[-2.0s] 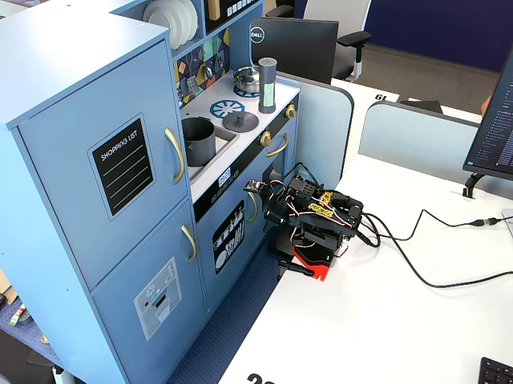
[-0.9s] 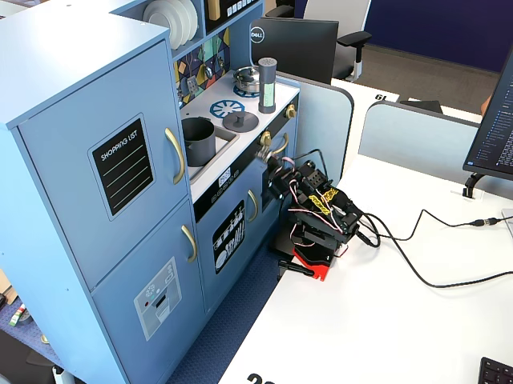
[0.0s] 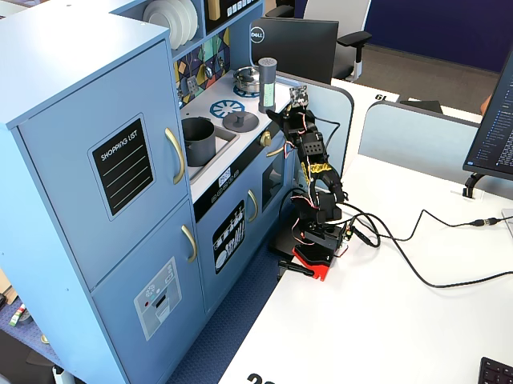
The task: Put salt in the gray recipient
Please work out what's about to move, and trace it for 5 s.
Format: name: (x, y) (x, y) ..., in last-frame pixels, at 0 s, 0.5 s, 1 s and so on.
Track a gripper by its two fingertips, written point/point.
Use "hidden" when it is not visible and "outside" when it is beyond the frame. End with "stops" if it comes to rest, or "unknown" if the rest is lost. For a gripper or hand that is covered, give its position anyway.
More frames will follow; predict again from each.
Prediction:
gray cylindrical salt shaker: (267, 86) (267, 86) (267, 86) (247, 90) (221, 95) (200, 100) (187, 104) (180, 101) (179, 97) (179, 98) (180, 106)
black robot gripper: (267, 111)/(290, 112) (259, 101)/(282, 101) (251, 90)/(274, 89) (231, 87)/(252, 89) (208, 86)/(226, 90) (190, 91)/(203, 91) (178, 106)/(185, 91) (173, 108)/(177, 87) (172, 105)/(176, 84) (172, 105)/(176, 85) (172, 113)/(177, 94)

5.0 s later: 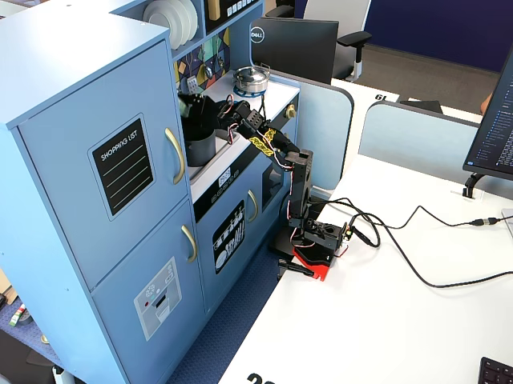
gray cylindrical salt shaker: (180, 106) (179, 103) (182, 102) (236, 72) (261, 71) (264, 79) (265, 81) (266, 84) stops
black robot gripper: (172, 113)/(177, 94) (172, 110)/(176, 91) (172, 102)/(176, 81) (224, 68)/(240, 66) (248, 65)/(268, 69) (251, 75)/(271, 76) (251, 77)/(271, 79) (252, 80)/(272, 81) (253, 89)/(274, 89) (255, 131)/(274, 132) (255, 194)/(267, 197)

